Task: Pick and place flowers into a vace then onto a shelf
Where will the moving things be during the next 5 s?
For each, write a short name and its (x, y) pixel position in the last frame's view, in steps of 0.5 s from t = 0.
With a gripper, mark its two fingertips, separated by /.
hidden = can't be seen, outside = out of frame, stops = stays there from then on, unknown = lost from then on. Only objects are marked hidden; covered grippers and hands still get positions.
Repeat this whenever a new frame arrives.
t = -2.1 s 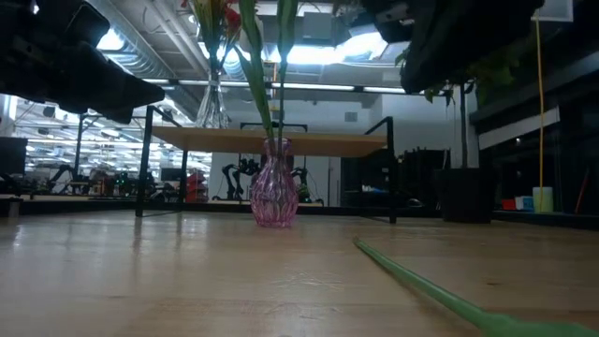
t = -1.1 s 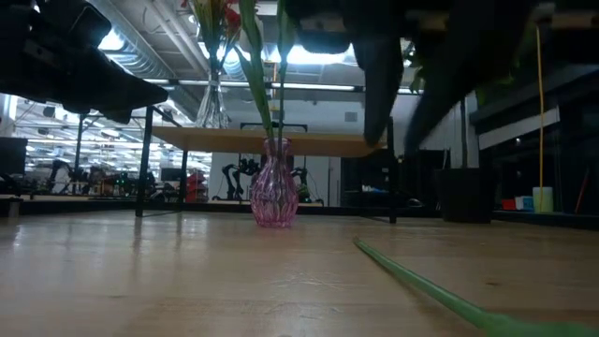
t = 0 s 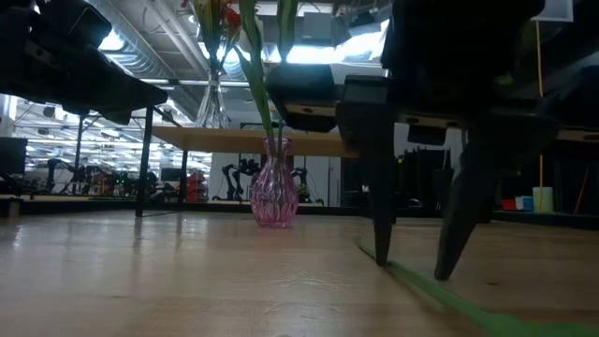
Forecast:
dark tulip with green stem: (479, 310) (496, 307) (515, 309) (549, 300) (474, 282) (278, 240) (227, 184) (358, 105) (357, 51) (316, 18) (300, 25)
robot's right gripper: (449, 275)/(391, 261) (473, 275)/(421, 268) (475, 274)/(472, 274) (498, 269)/(497, 269) (463, 241)/(463, 241) (396, 239)/(396, 239) (380, 195)/(380, 195) (371, 92)/(371, 92) outside outside (296, 19)/(296, 19)

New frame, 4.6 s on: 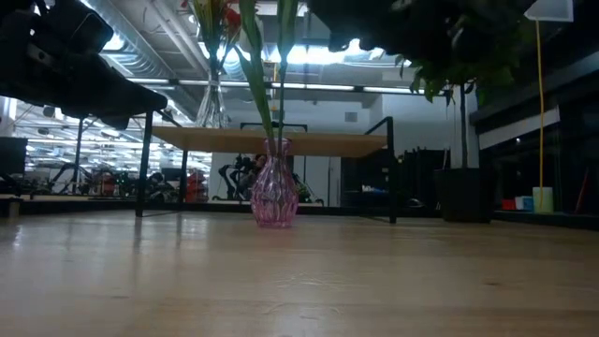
dark tulip with green stem: (307, 11) (299, 28) (291, 45) (284, 58) (280, 63) (278, 66) (276, 69) (271, 71) stops
robot's right gripper: outside (295, 21)/(295, 21) (292, 36)/(292, 36) (284, 60)/(284, 60) (280, 80)/(280, 80) (279, 84)/(279, 84) (279, 98)/(279, 98) (283, 99)/(276, 103) (288, 103)/(280, 108) (317, 110)/(306, 117) (320, 121)/(309, 129)

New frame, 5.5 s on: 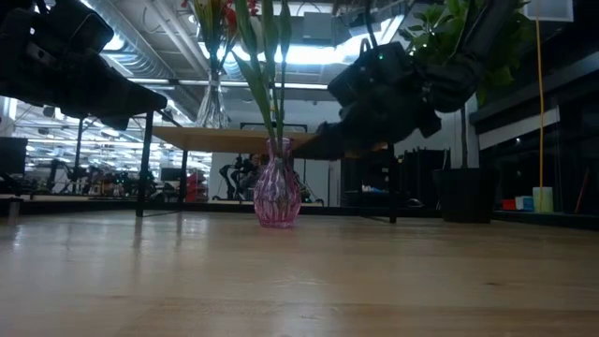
dark tulip with green stem: (271, 73) (271, 73) (271, 73) (271, 73) (271, 73) (265, 67) (272, 58) (292, 44) (312, 27) (327, 36) (332, 38)
pink glass vase: (277, 188) (277, 188) (277, 188) (277, 188) (277, 188) (273, 177) (272, 151) (286, 110) (307, 71) (324, 94) (326, 98)
red tulip with green stem: (256, 75) (256, 75) (256, 75) (256, 75) (256, 75) (252, 69) (256, 56) (279, 41) (308, 27) (321, 34) (325, 37)
flower with slender leafy stem: (284, 66) (284, 66) (284, 66) (284, 66) (284, 66) (277, 62) (283, 53) (302, 39) (318, 26) (332, 34) (337, 37)
robot's right gripper: (307, 145)/(295, 152) (295, 148)/(285, 156) (284, 146)/(277, 152) (270, 149)/(267, 156) (270, 156)/(268, 165) (266, 147)/(265, 152) (261, 118)/(259, 124) (280, 66)/(277, 74) (304, 36)/(306, 43) (320, 67)/(326, 72) (324, 71)/(330, 75)

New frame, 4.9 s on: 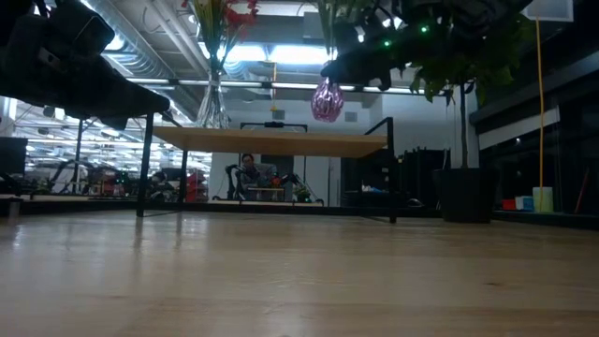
dark tulip with green stem: (334, 37) (315, 45) (312, 46) (309, 46) (307, 47) (308, 47) (308, 47) (306, 47) (306, 47) stops
pink glass vase: (328, 96) (314, 110) stops
red tulip with green stem: (328, 36) (307, 45) (304, 45) (301, 45) (299, 45) (299, 45) (299, 45) (299, 46) stops
flower with slender leafy stem: (340, 36) (322, 43) (323, 44) (324, 44) (325, 45) (324, 45) (324, 45) (324, 45) (323, 45) (321, 45) (318, 45)
robot's right gripper: (325, 71)/(332, 75) (308, 86)/(315, 89) (306, 95)/(313, 97) (305, 94)/(314, 98) (303, 95)/(313, 98) (304, 95)/(313, 98) (304, 96)/(313, 99) (304, 97)/(313, 100) (306, 97)/(312, 99) (303, 97)/(317, 102) (302, 94)/(317, 100)

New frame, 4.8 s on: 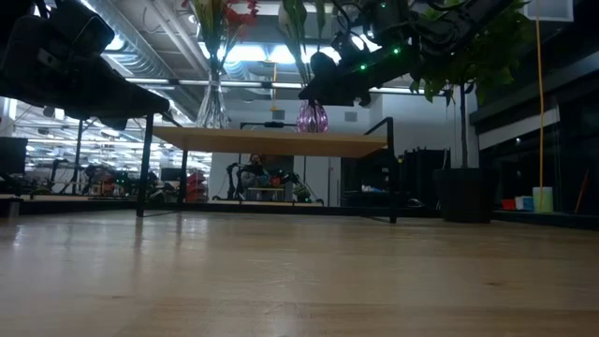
robot's left gripper: (169, 107)/(168, 106) (169, 107)/(168, 106) (169, 107)/(168, 106) (169, 107)/(168, 107) (168, 107)/(168, 107) (168, 107)/(168, 107) (168, 107)/(168, 107) (169, 106)/(169, 105) (167, 99)/(167, 99) (165, 91)/(165, 91) (160, 85)/(160, 85)
robot's right gripper: (302, 94)/(317, 100) (302, 94)/(317, 100) (305, 100)/(320, 106) (303, 99)/(318, 105) (310, 95)/(324, 101) (309, 96)/(323, 103) (321, 91)/(334, 98) (358, 61)/(365, 71) (398, 65)/(398, 66) (404, 64)/(403, 64) (414, 68)/(414, 68)

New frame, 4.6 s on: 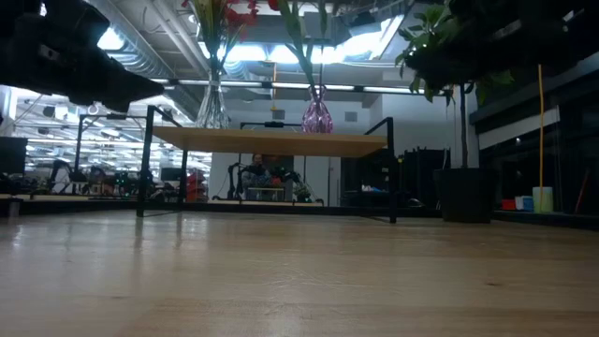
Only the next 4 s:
robot's left gripper: (164, 92)/(164, 92) (161, 84)/(161, 84) (165, 90)/(165, 90) (170, 102)/(170, 102) stops
robot's right gripper: (407, 61)/(407, 61) (418, 75)/(418, 75) (451, 80)/(451, 81) (453, 87)/(453, 87) (453, 87)/(452, 88) (456, 83)/(454, 84) (481, 73)/(479, 74) (489, 84)/(487, 85) (489, 84)/(487, 85)

